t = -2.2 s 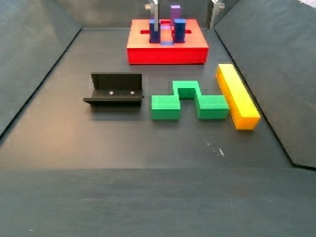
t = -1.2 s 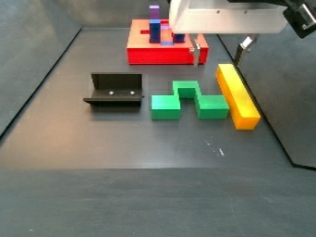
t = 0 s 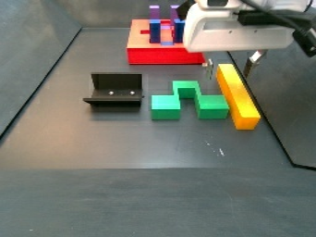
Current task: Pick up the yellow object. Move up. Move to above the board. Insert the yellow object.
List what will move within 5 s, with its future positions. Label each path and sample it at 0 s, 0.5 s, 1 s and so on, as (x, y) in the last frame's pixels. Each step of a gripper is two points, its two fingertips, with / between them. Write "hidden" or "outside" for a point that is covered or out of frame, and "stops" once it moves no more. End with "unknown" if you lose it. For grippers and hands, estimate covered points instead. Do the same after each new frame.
yellow rectangular bar: (237, 95) (237, 95) (237, 95) (237, 95) (235, 94) (235, 95) (235, 94) (234, 92) (246, 58) hidden hidden
gripper: (207, 78)/(243, 76) (214, 88)/(249, 85) (216, 90)/(250, 87) (215, 94)/(248, 92) (223, 93)/(238, 92) (223, 93)/(238, 92) (224, 94)/(239, 94) (222, 90)/(237, 89) (232, 55)/(250, 55) outside outside

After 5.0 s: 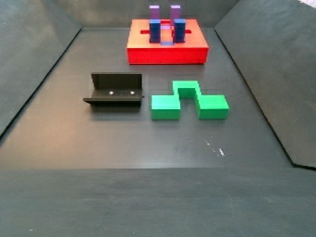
yellow rectangular bar: hidden hidden hidden hidden hidden hidden (168, 0) (162, 1) (162, 4) (162, 6) (164, 7)
gripper: outside outside outside outside outside outside outside outside outside (156, 2)/(169, 2) (158, 3)/(170, 3)

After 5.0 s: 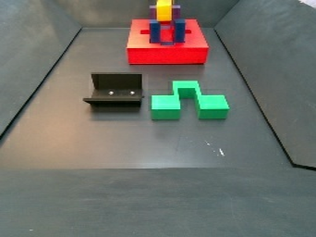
yellow rectangular bar: (164, 7) (166, 12) (167, 16) (167, 15) (167, 14) (166, 14) (166, 16) (167, 18) (167, 21) (166, 24) (166, 27)
gripper: (158, 3)/(170, 3) (160, 7)/(172, 6) (160, 13)/(172, 11) (160, 10)/(172, 8) (160, 8)/(172, 7) (159, 10)/(171, 9) (158, 13)/(170, 11) (159, 17)/(171, 16) (159, 21)/(170, 19) (159, 25)/(170, 24) (159, 28)/(170, 27)

